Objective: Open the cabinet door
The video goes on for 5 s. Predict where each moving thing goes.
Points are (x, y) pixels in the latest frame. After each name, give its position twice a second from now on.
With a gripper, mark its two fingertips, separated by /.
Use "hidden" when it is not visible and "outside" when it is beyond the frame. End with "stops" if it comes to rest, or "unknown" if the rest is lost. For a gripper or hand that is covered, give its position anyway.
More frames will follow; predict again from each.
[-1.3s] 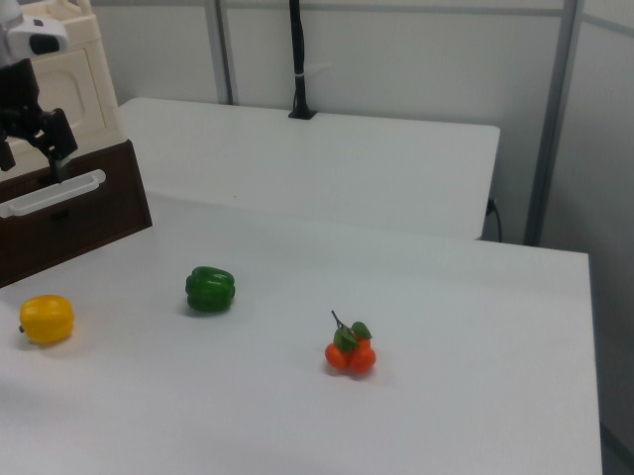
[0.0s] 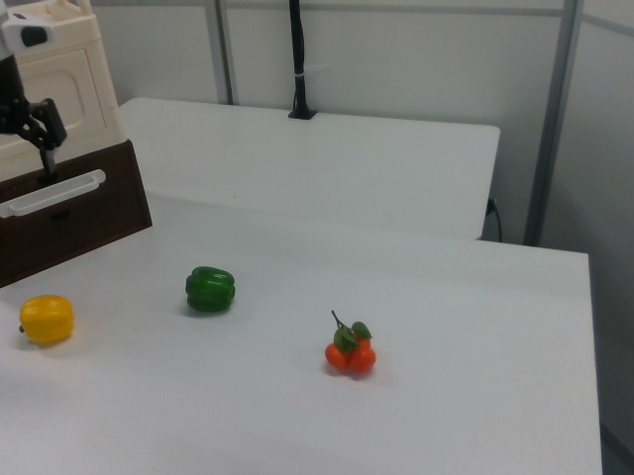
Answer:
gripper: (50, 172)/outside (3, 156)/outside outside outside outside outside outside outside outside outside outside

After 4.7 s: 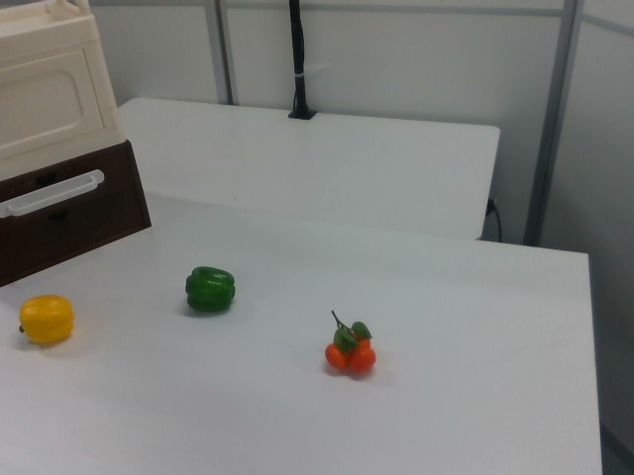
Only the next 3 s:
cream cabinet door: (29, 110) (32, 113) (52, 115) (73, 117) (90, 117) (101, 114) (110, 112)
gripper: outside outside outside (55, 145)/(38, 146) (123, 141)/(96, 141) (171, 157)/(118, 154) (109, 179)/(37, 166)

